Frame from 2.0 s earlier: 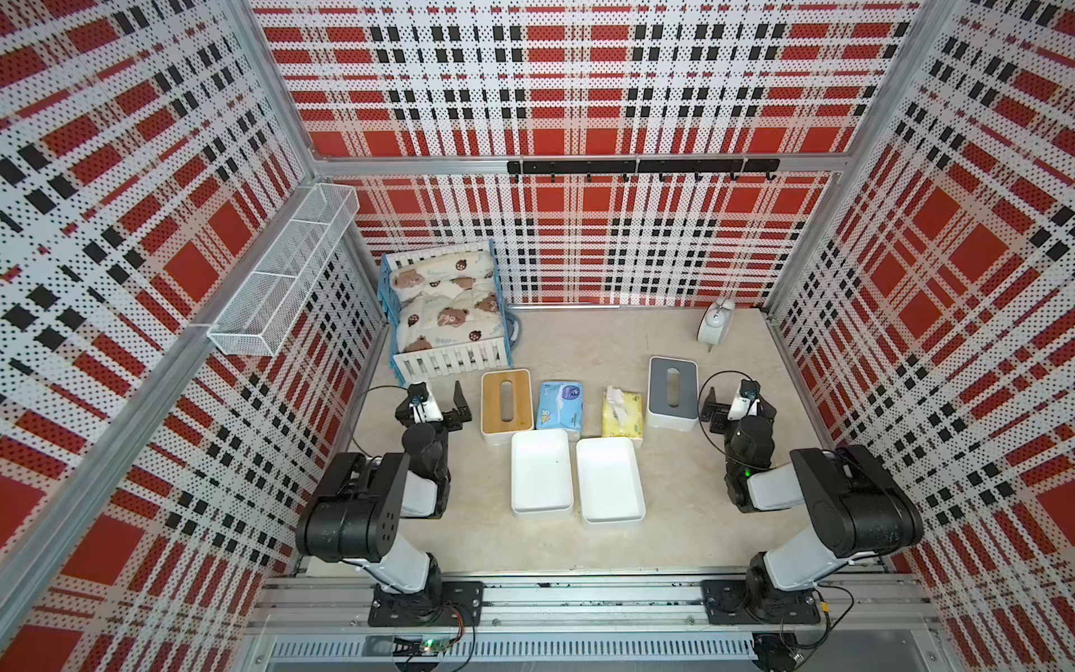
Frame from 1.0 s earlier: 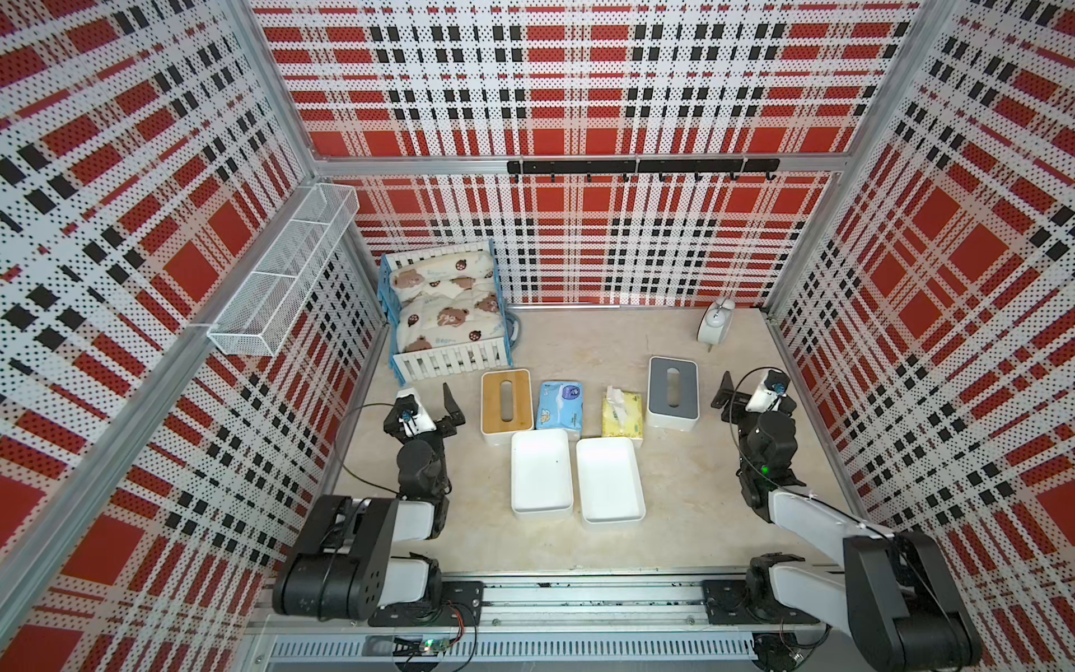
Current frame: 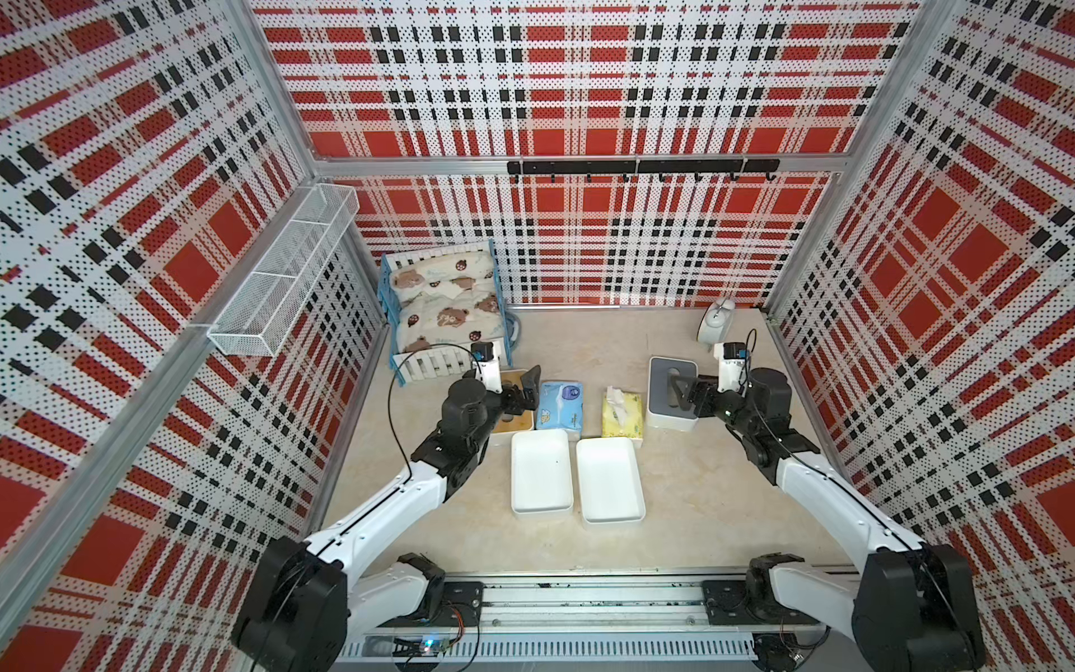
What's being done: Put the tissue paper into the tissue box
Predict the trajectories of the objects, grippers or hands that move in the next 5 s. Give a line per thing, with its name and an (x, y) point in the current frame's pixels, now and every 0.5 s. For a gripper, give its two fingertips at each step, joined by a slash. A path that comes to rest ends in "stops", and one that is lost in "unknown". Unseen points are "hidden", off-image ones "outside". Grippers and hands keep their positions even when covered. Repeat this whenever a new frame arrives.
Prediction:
blue tissue pack: (559, 405) (559, 405) (559, 405) (559, 405) (559, 405) (559, 406) (560, 407) (563, 396) (565, 388) (560, 417) (555, 446)
robot's left gripper: (496, 365)/(538, 368) (520, 375)/(549, 376) (526, 371)/(554, 372) (528, 382)/(552, 384) (537, 392)/(552, 395) (541, 397)/(557, 401) (550, 400)/(551, 400) (549, 389)/(550, 389) (554, 360)/(556, 360) (550, 384)/(551, 384) (539, 433)/(541, 433)
robot's right gripper: (670, 379)/(697, 378) (618, 386)/(632, 382) (610, 391)/(623, 387) (606, 391)/(618, 387) (605, 392)/(617, 388) (605, 392)/(616, 388) (605, 393)/(615, 389) (605, 394)/(615, 389) (607, 393)/(616, 388) (616, 382)/(626, 377) (616, 383)/(626, 379)

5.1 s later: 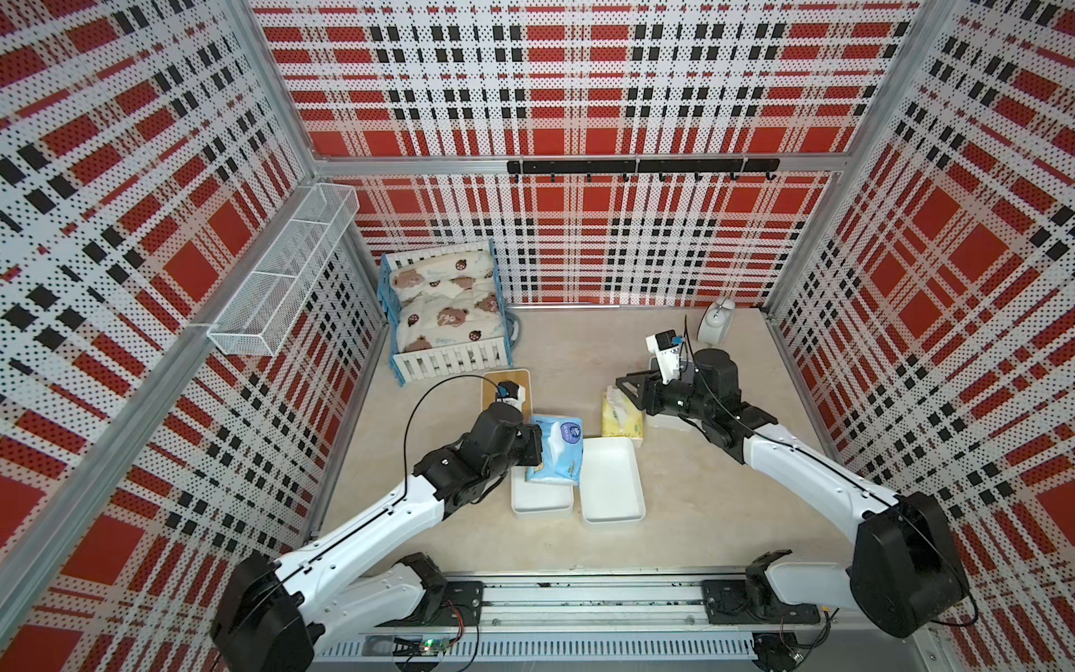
blue tissue pack: (554, 450) (543, 459) (542, 470) stops
yellow tissue pack: (623, 415) (623, 415) (623, 415) (623, 415) (623, 415) (623, 415) (617, 412) (610, 402) (613, 395) (612, 419) (608, 443)
robot's left gripper: (538, 433)/(539, 433) (522, 443)/(524, 443) (526, 459)/(528, 459) (519, 454)/(521, 453) (513, 454)/(529, 453) (506, 426)/(524, 424) (501, 429)/(518, 428) (501, 431)/(516, 429) stops
robot's right gripper: (616, 383)/(626, 379) (615, 384)/(626, 381) (615, 387)/(625, 383) (615, 388)/(625, 384) (629, 395)/(644, 391) (635, 414)/(653, 411) (627, 426)/(641, 423) (625, 410)/(626, 410) (624, 385)/(625, 385) (637, 404)/(637, 404) (631, 460)/(631, 460)

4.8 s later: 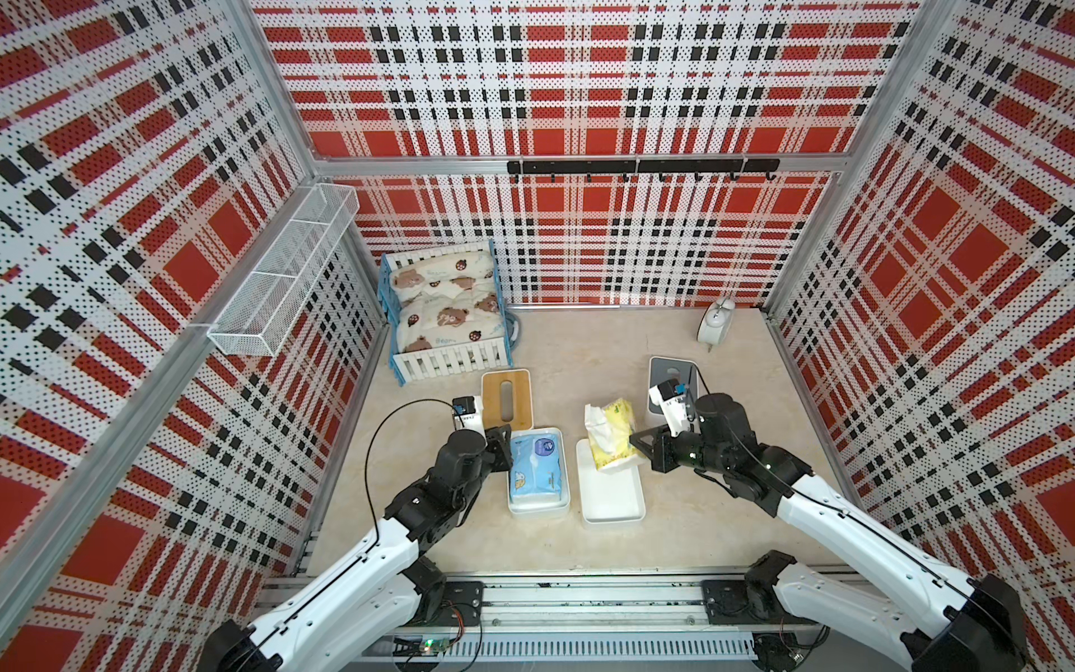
yellow tissue pack: (611, 433) (603, 457) (600, 459) (603, 437) (610, 407) (613, 411) stops
white tissue box base: (610, 480) (610, 480) (606, 474) (609, 449) (613, 417) stops
slotted wooden lid: (506, 403) (506, 403) (506, 403) (506, 403) (506, 403) (506, 403) (506, 403) (507, 403) (523, 401) (533, 399) (534, 398)
robot's left gripper: (496, 429)/(508, 427) (496, 429)/(509, 427) (496, 430)/(509, 428) (492, 430)/(504, 427) (476, 425)/(487, 422) (458, 416)/(468, 412) (459, 406)/(469, 401) (461, 414)/(469, 410) (486, 401)/(493, 398) (503, 398)/(511, 396) (502, 398)/(509, 396)
robot's right gripper: (631, 440)/(632, 439) (624, 466)/(624, 465) (618, 468)/(619, 467) (625, 439)/(626, 439) (631, 407)/(632, 407) (630, 413)/(631, 413) (599, 378)/(618, 372) (535, 379)/(560, 369) (525, 385)/(554, 377) (536, 394)/(564, 385) (541, 396)/(562, 389)

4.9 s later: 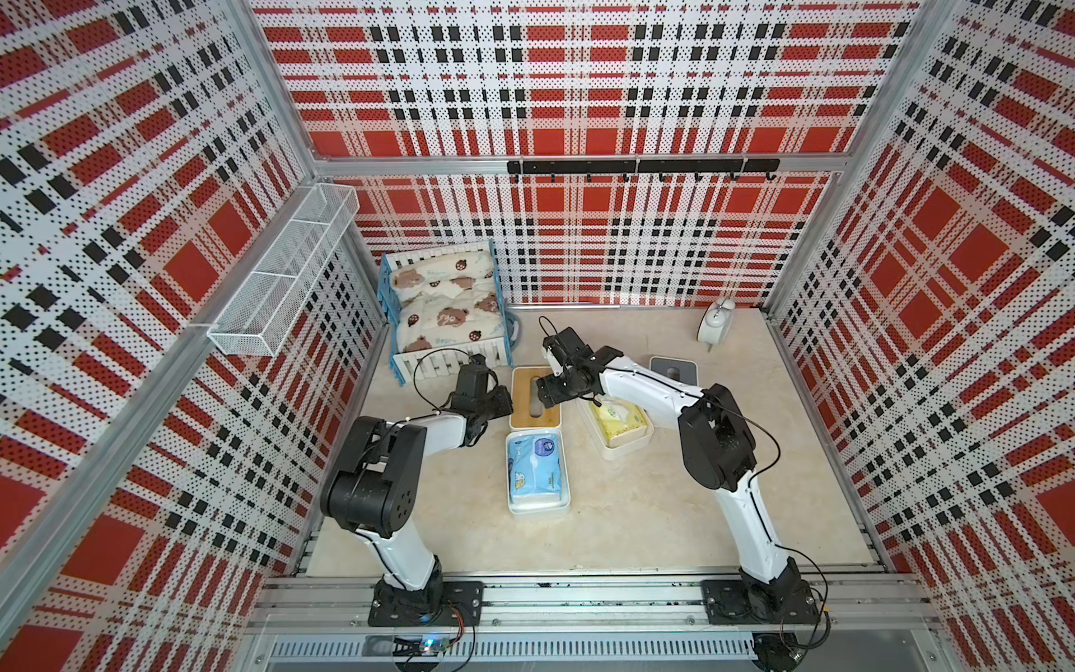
slotted wooden lid: (534, 398) (531, 398) (529, 398) (528, 397) (530, 396) (537, 391) (545, 382) (543, 406) (539, 448) (531, 451) (531, 458)
robot's left gripper: (503, 398)/(510, 396) (487, 398)/(495, 396) (478, 403)/(485, 401) (478, 404)/(484, 402) (478, 413)/(484, 411) (493, 426)/(499, 424) (488, 424)/(494, 422) (476, 419)/(481, 417) stops
robot's right gripper: (539, 397)/(565, 388) (535, 394)/(560, 386) (530, 398)/(557, 389) (530, 397)/(552, 390) (531, 391)/(552, 384) (540, 388)/(556, 381) (547, 365)/(565, 359) (548, 400)/(567, 392) (542, 448)/(561, 441) (534, 444)/(553, 437) (532, 456)/(551, 450)

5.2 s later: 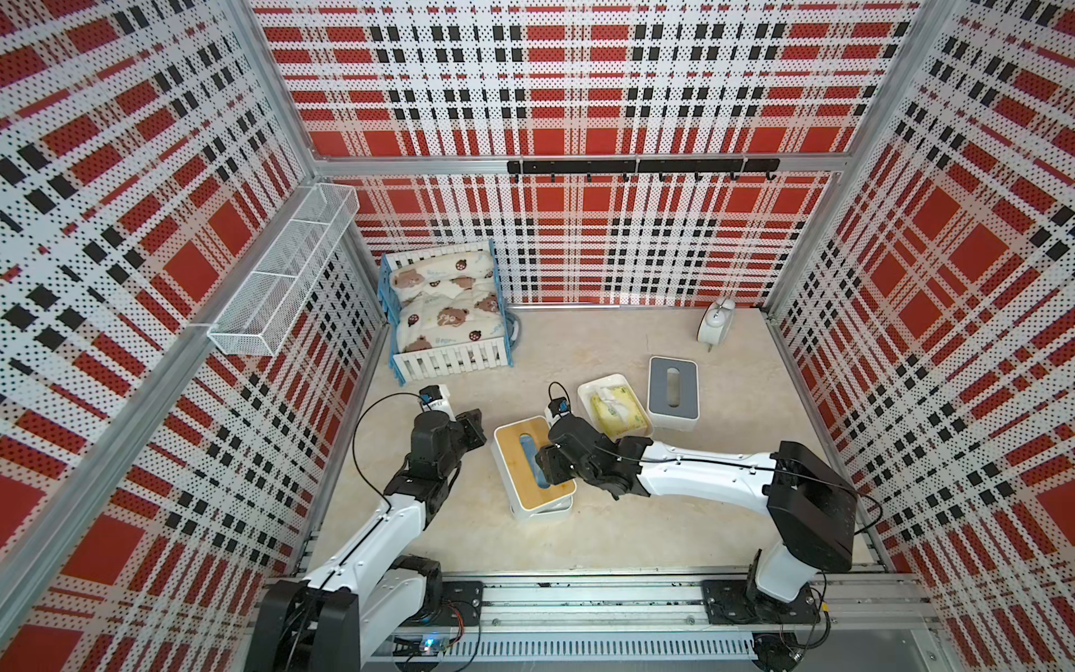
blue tissue pack: (537, 469) (559, 467) stops
white tissue box base: (539, 474) (563, 472) stops
slotted wooden lid: (534, 464) (559, 450) (563, 452) (569, 455) stops
robot's right gripper: (538, 459)/(557, 452) (563, 445)/(583, 439) (566, 443)/(586, 434) (573, 446)/(592, 436) (569, 447)/(588, 436) (571, 444)/(590, 433) (575, 444)/(595, 434) (568, 445)/(588, 436) (578, 444)/(598, 435) stops

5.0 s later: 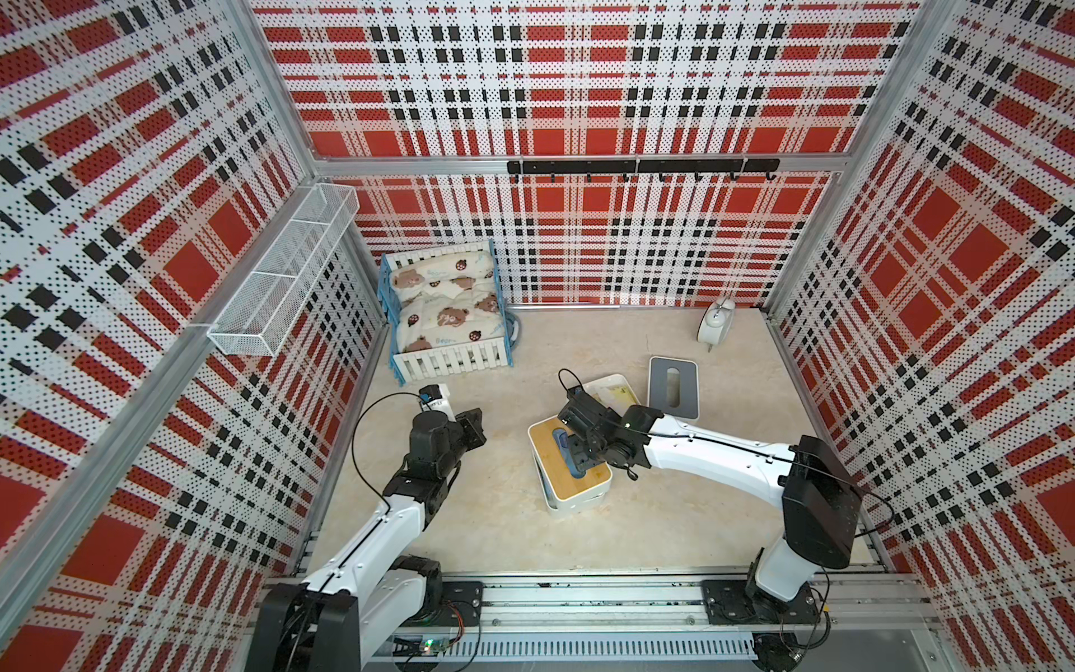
blue tissue pack: (566, 462) (566, 459) (550, 455) (552, 444) (552, 433) (551, 422) (558, 419) stops
white tissue box base: (569, 467) (568, 464) (552, 460) (554, 449) (554, 438) (553, 427) stops
slotted wooden lid: (569, 459) (564, 452) (550, 447) (552, 439) (552, 428) (551, 417) (558, 414) stops
robot's left gripper: (474, 413)/(479, 411) (474, 413)/(479, 411) (474, 413)/(479, 411) (489, 415)/(494, 414) (527, 402)/(532, 401) (532, 400)/(535, 399) (529, 402)/(532, 401) (523, 400)/(526, 400) (487, 397)/(489, 395) (515, 393)/(517, 392) (519, 396)/(521, 395)
robot's right gripper: (575, 449)/(595, 441) (570, 445)/(589, 437) (552, 438)/(570, 427) (557, 429)/(575, 418) (557, 412)/(575, 402) (557, 407)/(575, 398) (557, 399)/(583, 388) (566, 416)/(595, 401) (572, 414)/(589, 405) (566, 413)/(583, 404) (563, 408)/(580, 400)

